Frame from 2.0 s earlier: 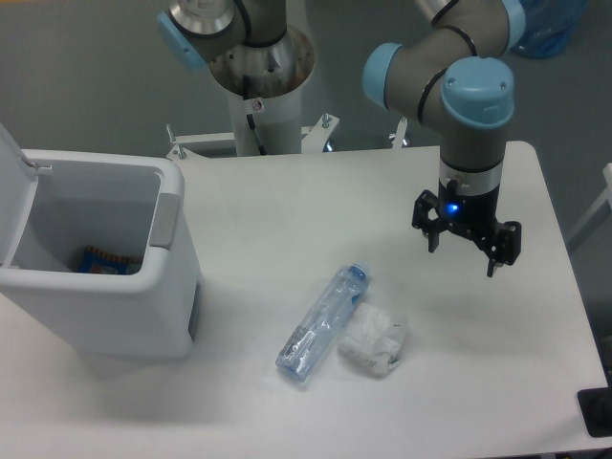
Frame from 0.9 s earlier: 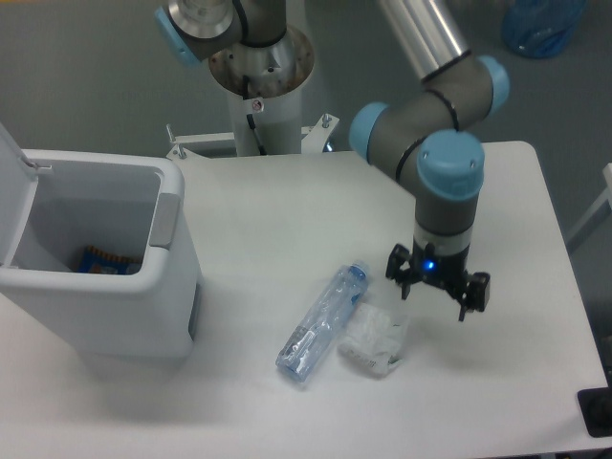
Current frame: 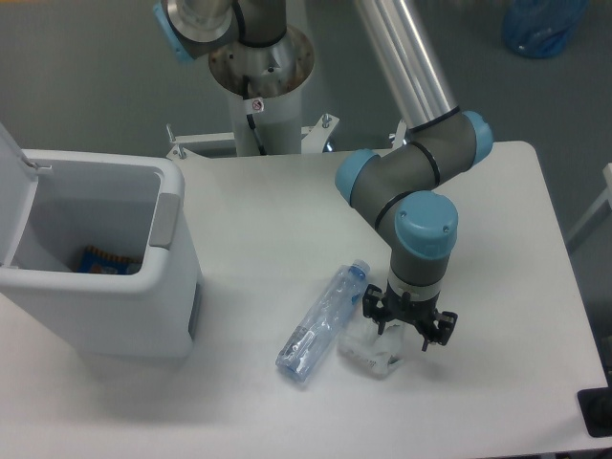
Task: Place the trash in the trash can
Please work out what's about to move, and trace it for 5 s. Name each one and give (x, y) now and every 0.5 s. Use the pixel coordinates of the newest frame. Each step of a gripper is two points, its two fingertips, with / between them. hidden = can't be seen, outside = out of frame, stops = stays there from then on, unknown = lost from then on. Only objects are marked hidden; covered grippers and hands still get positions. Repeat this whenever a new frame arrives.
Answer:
crumpled white wrapper: (373, 342) (371, 348) (342, 343) (279, 324) (216, 305) (139, 258) (82, 225) (100, 241) (118, 257) (122, 260) (122, 260)
gripper: (415, 346)/(394, 337) (404, 344)/(404, 344) (402, 366)/(402, 366) (369, 361)/(369, 361) (264, 299)/(264, 299) (158, 257)/(158, 257) (146, 239)/(99, 203) (200, 244)/(137, 203) (304, 321)/(241, 292) (363, 382)/(304, 362) (376, 389)/(320, 368)

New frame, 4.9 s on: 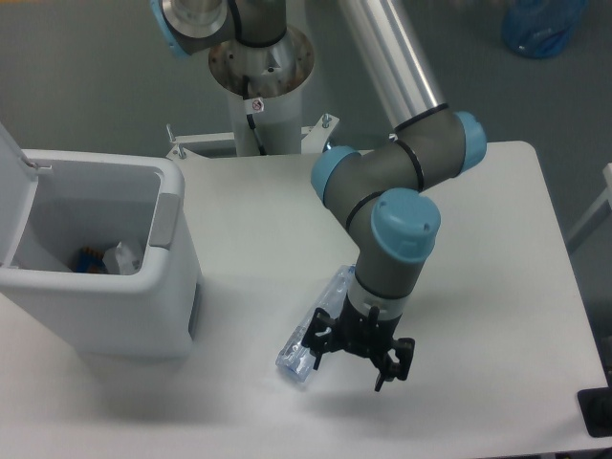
clear plastic bottle: (322, 323) (322, 323) (322, 323) (322, 323) (322, 323) (321, 324) (314, 332) (294, 329) (224, 284) (149, 223) (99, 204)
gripper: (376, 385)/(320, 365) (359, 396)/(306, 373) (329, 381)/(279, 357) (320, 377)/(274, 354) (310, 375)/(280, 359) (299, 371)/(289, 366) (301, 374)/(291, 369) (281, 359)/(269, 352) (211, 304)/(197, 292) (97, 189)/(84, 172) outside

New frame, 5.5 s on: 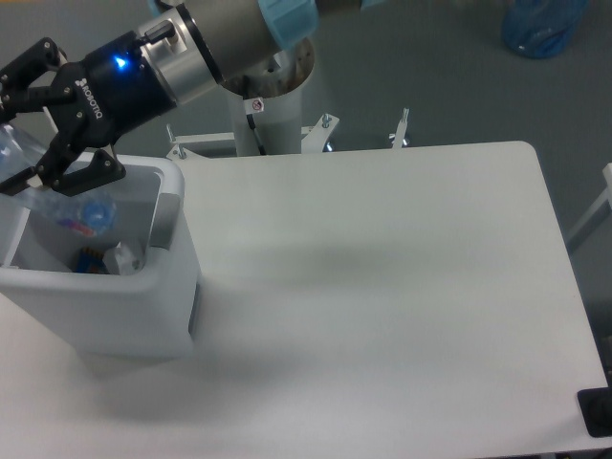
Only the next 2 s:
clear plastic bottle: (50, 186) (107, 243) (113, 258) stops
gripper: outside (49, 198)/(10, 126) (297, 251)/(239, 197) (426, 297)/(366, 271) (509, 283)/(451, 261)

